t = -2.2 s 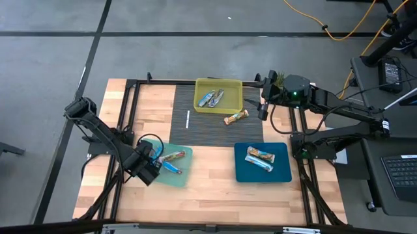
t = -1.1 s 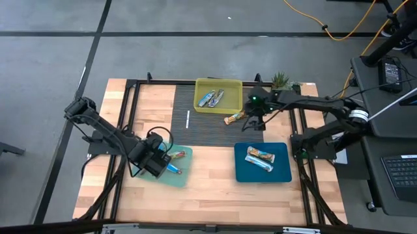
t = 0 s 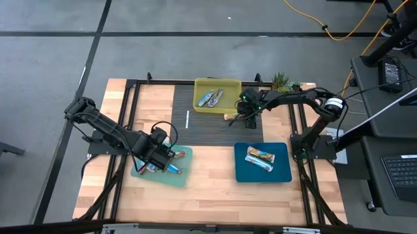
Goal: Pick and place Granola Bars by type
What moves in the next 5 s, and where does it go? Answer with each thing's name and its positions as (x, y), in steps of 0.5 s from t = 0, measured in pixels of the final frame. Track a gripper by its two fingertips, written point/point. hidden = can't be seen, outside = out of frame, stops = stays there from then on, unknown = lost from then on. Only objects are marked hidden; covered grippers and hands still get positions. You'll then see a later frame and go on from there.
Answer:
orange and teal granola bar: (237, 116) (244, 112) (254, 109) (272, 115) (269, 134) (258, 150) (253, 167) (251, 172) stops
robot's left gripper: (158, 144)/(163, 147) (158, 143)/(164, 147) (161, 138)/(166, 142) (162, 135)/(167, 139) (163, 127)/(168, 131) (165, 121)/(169, 125) (163, 115)/(167, 120) (166, 114)/(170, 119) (177, 123)/(181, 128) (168, 111)/(169, 111) (154, 103)/(154, 103)
robot's right gripper: (243, 118)/(244, 113) (249, 116)/(249, 114) (258, 110)/(258, 108) (273, 121)/(272, 118) (275, 136)/(274, 134) (268, 157)/(268, 155) (262, 170)/(262, 168) (260, 173)/(261, 169) (244, 150)/(245, 139) (247, 98)/(248, 97) (253, 92)/(253, 92)

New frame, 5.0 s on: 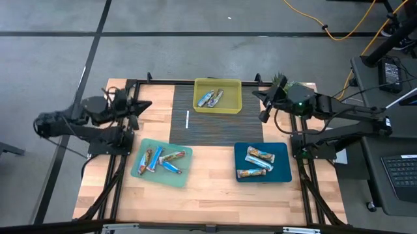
robot's left gripper: (154, 103)/(154, 103) (162, 124)/(162, 124) (166, 127)/(166, 127) stops
robot's right gripper: (253, 92)/(253, 92) (246, 106)/(247, 105) (257, 107)/(257, 106) (260, 117)/(260, 117) (269, 118)/(269, 118) (261, 128)/(261, 128) (261, 133)/(261, 132) stops

